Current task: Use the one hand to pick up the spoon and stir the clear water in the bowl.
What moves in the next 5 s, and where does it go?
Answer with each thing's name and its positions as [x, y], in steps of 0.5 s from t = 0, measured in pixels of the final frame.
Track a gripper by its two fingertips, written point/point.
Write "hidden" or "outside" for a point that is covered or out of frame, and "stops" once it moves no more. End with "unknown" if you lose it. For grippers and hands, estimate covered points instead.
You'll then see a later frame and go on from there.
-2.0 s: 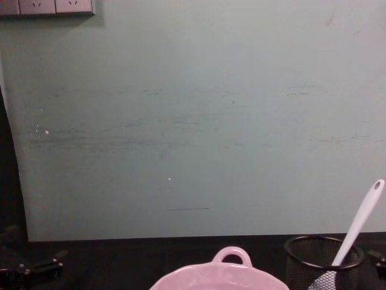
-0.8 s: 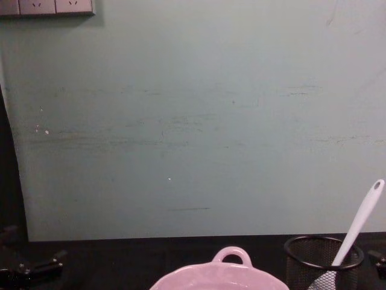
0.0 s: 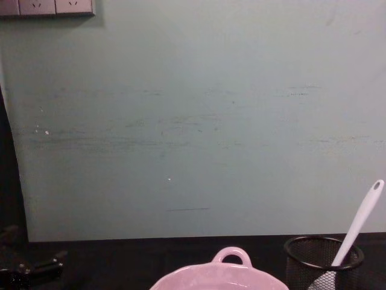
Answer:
white spatula spoon: [343, 253] [343, 253] [343, 253] [343, 253] [343, 253] [343, 252] [343, 246] [344, 215] [324, 150] [274, 135] [232, 204]
robot's right gripper: outside [378, 203]/outside [354, 197]/outside [336, 189]/[371, 208] [337, 190]/[369, 207] [345, 194]/[362, 203] [353, 197]/[358, 200] [348, 163]/[353, 165] [331, 87]/[336, 88] [263, 49]/[267, 50] [220, 154]/[224, 152]

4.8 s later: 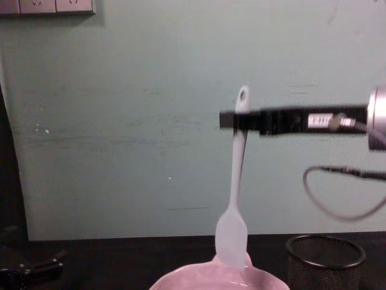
white spatula spoon: [235, 182] [226, 237] [209, 239] [204, 237] [219, 246] [217, 254] [198, 249] [204, 235] [230, 240] [194, 257] [200, 234]
robot's right gripper: [224, 121]/[228, 120] [210, 179]/[214, 177] [174, 190]/[178, 187] [184, 181]/[189, 179] [210, 185]/[215, 182] [197, 200]/[202, 197] [175, 187]/[181, 184] [191, 173]/[196, 171] [217, 180]/[222, 177] [173, 198]/[179, 195] [178, 174]/[183, 172]

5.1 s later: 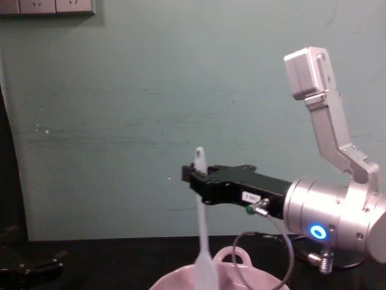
white spatula spoon: [204, 228] [228, 237] [220, 247] [188, 242] [213, 223] [237, 225] [226, 233] [211, 228] [226, 226] [223, 239] [195, 242]
robot's right gripper: [185, 172]/[191, 170] [220, 174]/[225, 172] [198, 183]/[203, 181] [166, 185]/[171, 183] [197, 163]/[203, 161] [226, 165]/[231, 163] [195, 179]/[200, 177] [176, 174]/[182, 172] [211, 165]/[217, 163] [215, 175]/[221, 173] [173, 181]/[179, 179]

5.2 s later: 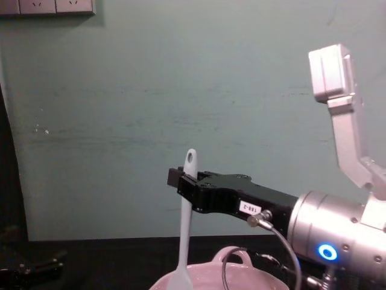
white spatula spoon: [184, 239] [224, 218] [214, 226] [204, 233] [202, 239] [236, 236] [215, 254] [213, 248] [220, 234] [226, 244] [214, 250]
robot's right gripper: [173, 175]/[179, 174] [213, 160]/[219, 159] [231, 170]/[237, 168] [186, 189]/[192, 187] [186, 180]/[192, 178] [221, 172]/[227, 169] [204, 189]/[210, 187] [170, 188]/[176, 187] [199, 176]/[205, 174] [221, 185]/[227, 183] [196, 192]/[202, 189]

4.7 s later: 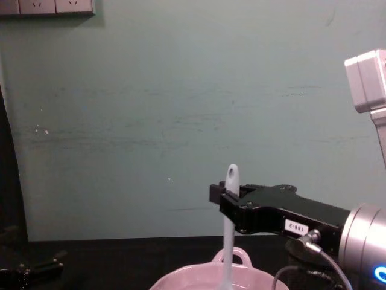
white spatula spoon: [228, 251] [204, 250] [210, 239] [235, 222] [268, 198] [314, 165] [334, 170] [337, 201] [340, 232] [343, 245] [344, 246]
robot's right gripper: [215, 191]/[222, 188] [186, 190]/[192, 188] [198, 180]/[204, 178] [231, 174]/[237, 172] [254, 128]/[261, 127] [313, 84]/[319, 86] [362, 104]/[368, 106] [353, 152]/[359, 155] [354, 183]/[359, 186] [356, 187]/[362, 191] [356, 187]/[362, 191]

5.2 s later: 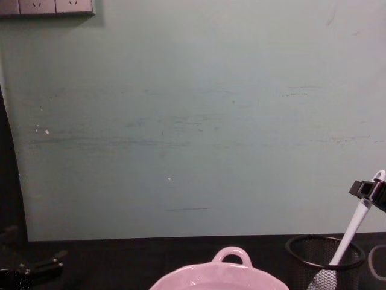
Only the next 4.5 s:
robot's right gripper: [356, 187]/[362, 190] [354, 184]/[360, 187] [351, 185]/[357, 188] [349, 190]/[354, 193] [341, 186]/[359, 195] [332, 181]/[368, 200] [341, 178]/[383, 199] outside outside outside

